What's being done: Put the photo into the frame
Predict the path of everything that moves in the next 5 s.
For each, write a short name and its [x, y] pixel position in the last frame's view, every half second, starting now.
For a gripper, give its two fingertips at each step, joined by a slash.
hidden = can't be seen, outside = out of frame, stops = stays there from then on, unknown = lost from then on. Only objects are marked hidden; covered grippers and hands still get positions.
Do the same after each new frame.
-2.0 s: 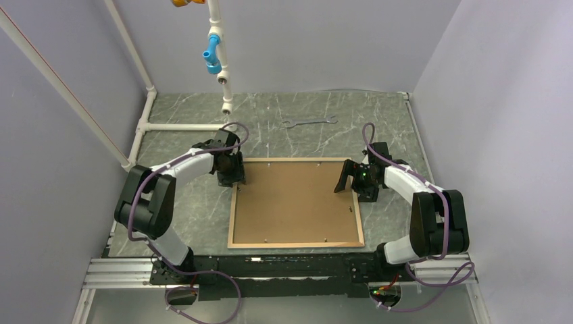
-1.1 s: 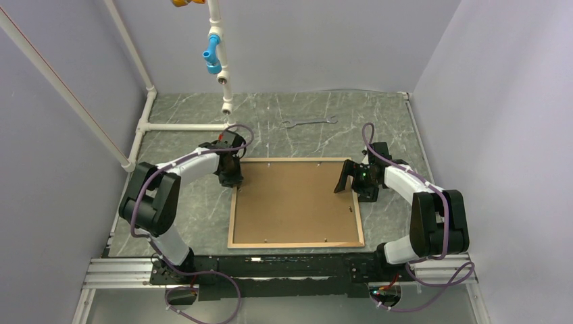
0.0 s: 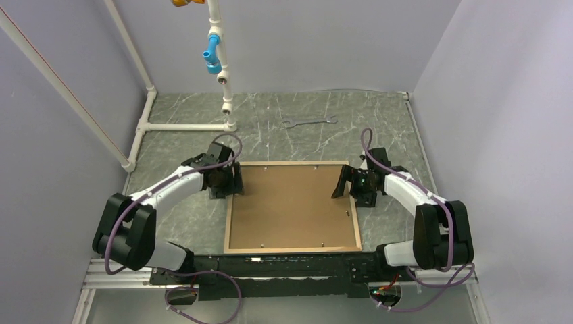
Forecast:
blue wooden picture frame with photo: [292, 205] [287, 205] [280, 197] [278, 198] [278, 198] [278, 198] [278, 198] [278, 198] [278, 198] [277, 198] [269, 195]
robot's left gripper: [226, 197]/[243, 193] [223, 207]/[239, 202] [216, 201]/[233, 195] [208, 208]/[226, 200] [210, 210]/[227, 203] [211, 210]/[228, 203] [211, 211]/[228, 204] [211, 211]/[228, 204] [212, 192]/[232, 185] [242, 186]/[261, 188] [281, 199]/[302, 211]
robot's right gripper: [333, 197]/[354, 205] [324, 200]/[347, 207] [318, 193]/[340, 199] [319, 204]/[343, 207] [325, 209]/[347, 209] [334, 208]/[341, 208] [337, 208]/[341, 208] [325, 200]/[348, 202] [326, 208]/[349, 213] [322, 220]/[342, 223] [328, 224]/[329, 224]

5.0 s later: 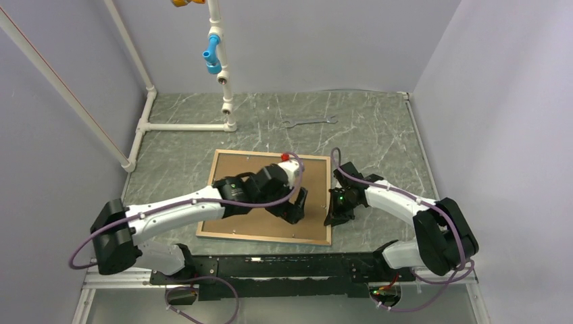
blue wooden picture frame with photo: [269, 195] [266, 177] [263, 180] [257, 182] [249, 178] [244, 169] [240, 163] [237, 161] [234, 160] [234, 161] [236, 165]
robot's left gripper: [282, 202]/[303, 215] [283, 212]/[303, 233] [264, 210]/[282, 228] [262, 206]/[270, 214] [253, 205]/[256, 209] [245, 201]/[250, 205] [240, 205]/[246, 210] [235, 206]/[240, 211] [230, 206]/[236, 210] stops
robot's right gripper: [328, 224]/[329, 224] [327, 198]/[329, 198] [326, 194]/[328, 195] [324, 193]/[326, 194] [314, 179]/[321, 181] [314, 166]/[335, 167] [323, 164]/[339, 143] [312, 177]/[319, 140] [273, 180]/[268, 148] [263, 173]/[256, 145] [266, 176]/[260, 162]

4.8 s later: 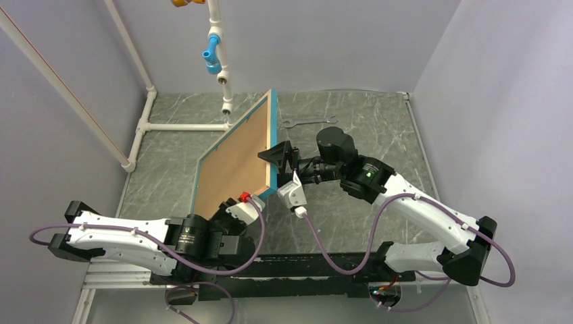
blue wooden picture frame with photo: [235, 162] [237, 169] [238, 171] [239, 180] [224, 185] [211, 189] [217, 181] [235, 175] [254, 172] [268, 172] [274, 175]
robot's left gripper: [231, 208]/[237, 213] [226, 209]/[233, 214] [225, 212]/[234, 218] [214, 211]/[238, 221] [219, 195]/[246, 211] [213, 168]/[235, 183] [218, 173]/[244, 186] [223, 180]/[250, 192] [244, 185]/[275, 194] [240, 184]/[268, 186] [228, 206]/[254, 202]
robot's right gripper: [266, 178]/[258, 157] [269, 175]/[267, 171] [273, 181]/[270, 174] [282, 188]/[280, 180] [284, 197]/[282, 189] [280, 203]/[279, 194] [273, 201]/[273, 194] [289, 191]/[292, 186] [306, 189]/[309, 187] [322, 192]/[326, 193] [329, 197]/[332, 201]

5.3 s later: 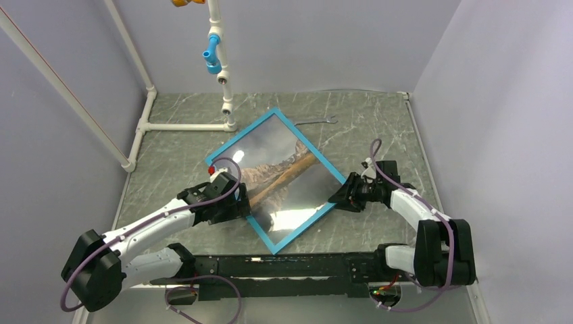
blue wooden picture frame with photo: [276, 178] [278, 182] [280, 182] [281, 182] [289, 187] [294, 186] stops
robot's left gripper: [225, 218]/[250, 212] [229, 215]/[252, 207] [236, 211]/[255, 202] [242, 207]/[257, 200] [240, 208]/[256, 202] [247, 199]/[263, 193] [247, 195]/[267, 190] [237, 186]/[259, 182] [235, 182]/[255, 183] [199, 178]/[223, 175] [177, 172]/[203, 168]
robot's right gripper: [329, 199]/[336, 205] [337, 188]/[355, 199] [331, 171]/[350, 179] [320, 182]/[339, 185] [321, 216]/[341, 218] [323, 210]/[345, 215] [323, 209]/[345, 214] [325, 187]/[347, 191] [326, 181]/[348, 185] [349, 161]/[374, 166] [362, 176]/[387, 180]

